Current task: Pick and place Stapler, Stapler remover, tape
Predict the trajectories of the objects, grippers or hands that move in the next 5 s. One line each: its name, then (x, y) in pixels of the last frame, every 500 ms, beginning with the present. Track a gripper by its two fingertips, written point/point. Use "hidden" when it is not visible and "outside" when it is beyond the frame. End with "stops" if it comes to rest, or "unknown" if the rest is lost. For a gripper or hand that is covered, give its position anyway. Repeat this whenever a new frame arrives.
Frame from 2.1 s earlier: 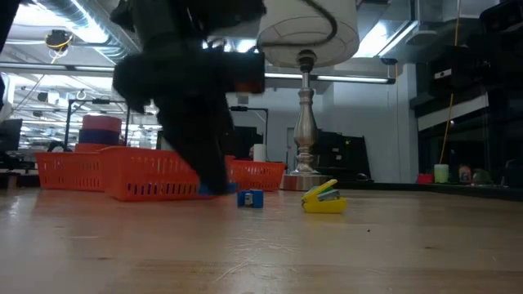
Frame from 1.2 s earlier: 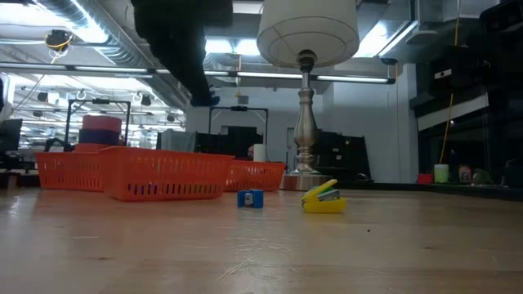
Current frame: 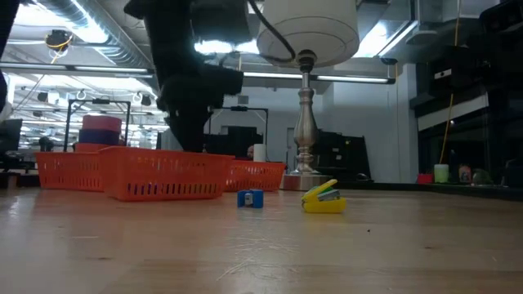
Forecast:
robot's left gripper: (197, 162)/(199, 164) (195, 168)/(197, 173) (192, 171)/(194, 176) (240, 135)/(246, 135) (321, 71)/(326, 64) (335, 94)/(341, 90) (330, 145)/(335, 147) (295, 142)/(298, 141) (289, 143)/(294, 141) (314, 126)/(313, 129) (284, 126)/(266, 133)

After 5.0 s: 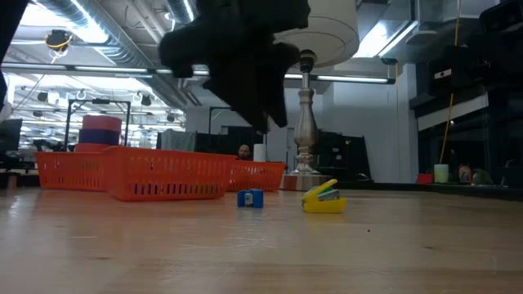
small blue stapler: (250, 198) (250, 198) (250, 198) (253, 198) (252, 198) (270, 176) (258, 131) (200, 106) (158, 150) hidden hidden
robot's left gripper: (284, 126)/(266, 133) (267, 143)/(241, 153) (259, 191)/(227, 203) (270, 201)/(243, 210) (260, 205)/(256, 207) (291, 190)/(292, 191) (269, 129)/(270, 129) (209, 104)/(212, 105) (163, 164)/(165, 167) (173, 168)/(177, 172) (179, 159)/(186, 164)

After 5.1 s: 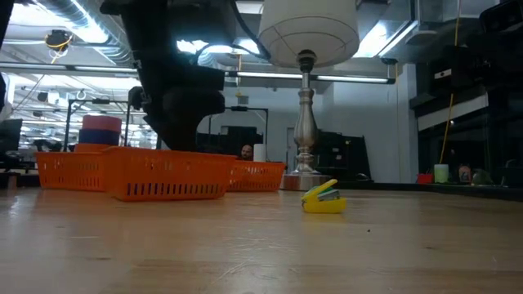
green staple remover: (323, 195) (323, 195) (323, 195) (323, 195) (323, 195) (323, 195) (323, 195) (314, 175) (292, 123) (255, 97) hidden
orange plastic basket: (168, 174) (168, 174) (168, 174) (168, 174) (167, 174) (161, 174) (156, 173) stops
robot's left gripper: (182, 158)/(190, 163) (276, 124)/(283, 119) (313, 92)/(319, 83) (327, 130)/(336, 123) (324, 176)/(337, 174) (317, 198)/(329, 199) (316, 206)/(326, 208) (318, 182)/(324, 182) (293, 126)/(298, 124) (250, 100)/(252, 99) (210, 127)/(213, 127)

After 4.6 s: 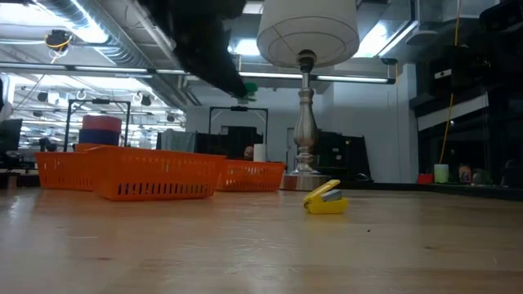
yellow stapler: (326, 199) (326, 199) (326, 199) (326, 199) (326, 199) (326, 199) (326, 199) (326, 199) (324, 199) (299, 177) (262, 160)
robot's left gripper: (242, 96)/(245, 95) (199, 142)/(201, 142) (167, 173)/(171, 174) (174, 166)/(183, 165) (233, 108)/(239, 98) (296, 89)/(305, 80) (330, 157)/(349, 157) (324, 190)/(346, 194) (330, 209)/(346, 212) (319, 205)/(325, 205) (268, 138)/(271, 137)

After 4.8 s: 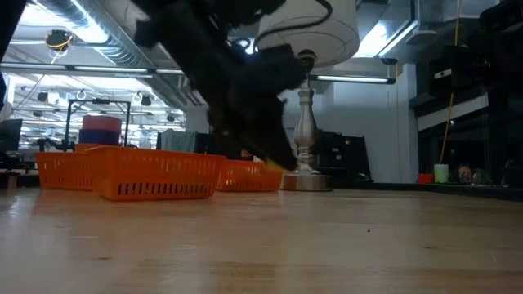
yellow stapler: (279, 159) (242, 161) (204, 164) (166, 166) stops
robot's left gripper: (291, 170)/(296, 170) (235, 103)/(239, 102) (176, 144)/(179, 142) (166, 155)/(170, 152) (166, 151)/(174, 146) (165, 156)/(172, 151) (203, 105)/(197, 100) (174, 116)/(168, 109) (162, 92)/(155, 85) (146, 95)/(138, 90) (135, 72)/(123, 67)

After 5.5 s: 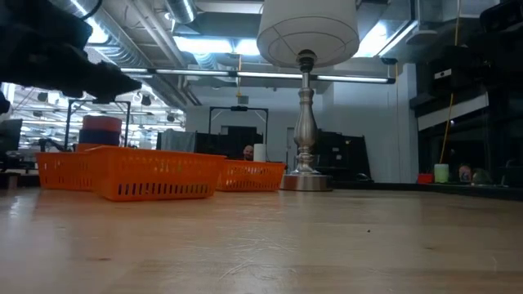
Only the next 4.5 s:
robot's left gripper: (138, 85)/(126, 81) (138, 105)/(128, 98) (146, 85)/(137, 76) stops

